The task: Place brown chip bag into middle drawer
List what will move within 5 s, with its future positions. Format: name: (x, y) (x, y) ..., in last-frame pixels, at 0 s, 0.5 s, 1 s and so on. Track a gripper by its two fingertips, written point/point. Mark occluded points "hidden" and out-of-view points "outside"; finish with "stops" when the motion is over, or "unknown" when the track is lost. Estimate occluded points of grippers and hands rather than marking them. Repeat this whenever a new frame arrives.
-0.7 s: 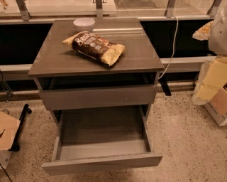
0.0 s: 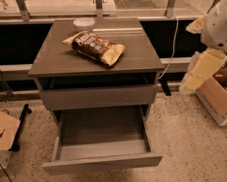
brown chip bag: (95, 48) (95, 48) (95, 48) (95, 48) (95, 48) (95, 48) (95, 48) (95, 48) (92, 47) (86, 48) (84, 49)
robot gripper with yellow fingers: (184, 91)/(187, 29) (170, 84)/(180, 27) (156, 77)/(173, 26) (134, 75)/(153, 33) (129, 74)/(148, 36) (112, 70)/(133, 38) (98, 64)/(118, 39) (87, 60)/(106, 39) (87, 58)/(100, 44) (92, 55)/(97, 48) (97, 52)/(99, 49)

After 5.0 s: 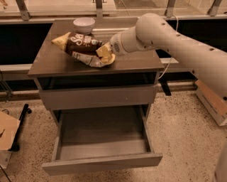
brown chip bag: (84, 49) (89, 54) (90, 70) (89, 90) (88, 105) (86, 115) (86, 120) (90, 124) (99, 131) (107, 138) (110, 142)
robot gripper with yellow fingers: (97, 52)/(99, 49) (104, 53)/(107, 49) (106, 65)/(109, 62) (106, 84)/(108, 80) (102, 98)/(105, 94) (98, 109)/(101, 106) (98, 114)/(101, 111) (102, 119)/(104, 115) (110, 127)/(112, 123) (118, 134)/(120, 130) (119, 137)/(121, 132)

